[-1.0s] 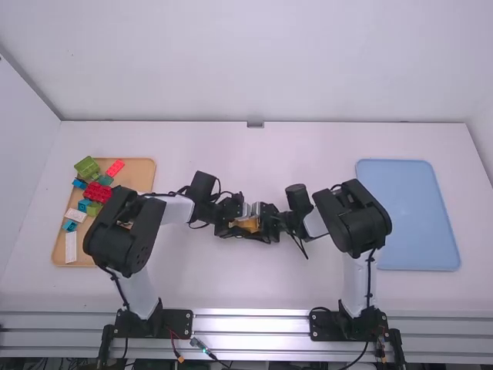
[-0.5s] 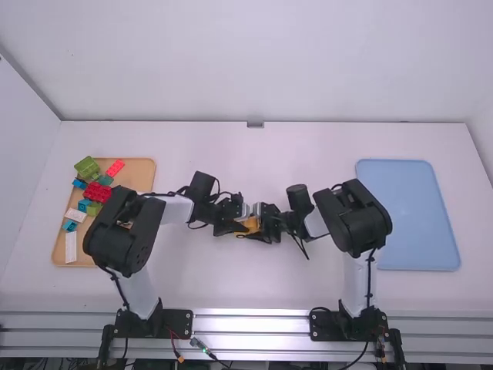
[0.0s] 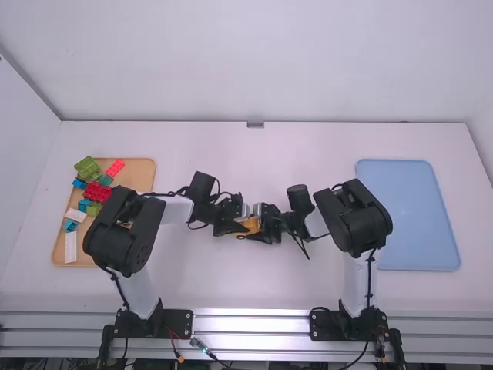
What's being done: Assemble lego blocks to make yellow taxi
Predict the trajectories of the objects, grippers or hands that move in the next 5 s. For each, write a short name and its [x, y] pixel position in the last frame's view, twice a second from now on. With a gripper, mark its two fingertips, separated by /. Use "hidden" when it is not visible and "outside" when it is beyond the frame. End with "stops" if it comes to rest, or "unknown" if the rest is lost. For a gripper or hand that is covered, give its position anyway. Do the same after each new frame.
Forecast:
yellow lego taxi: [248, 227] [249, 225] [252, 223] [280, 199] [347, 186] [383, 200] [385, 212] hidden hidden hidden hidden
robot's left gripper: [248, 221]/[248, 229] [246, 214]/[246, 235] [236, 209]/[237, 236] [217, 184]/[224, 211] [208, 174]/[222, 197] [202, 171]/[219, 192] [201, 169]/[219, 188] [186, 168]/[213, 176] [174, 159]/[205, 166] [148, 164]/[172, 165] [154, 196]/[165, 197]
robot's right gripper: [247, 235]/[248, 218] [248, 234]/[249, 217] [248, 233]/[249, 216] [269, 209]/[275, 194] [347, 188]/[364, 182] [377, 205]/[395, 205] [374, 202]/[406, 205] [348, 179]/[383, 173] [317, 176]/[347, 167] [337, 194]/[361, 194] [340, 223]/[350, 223]

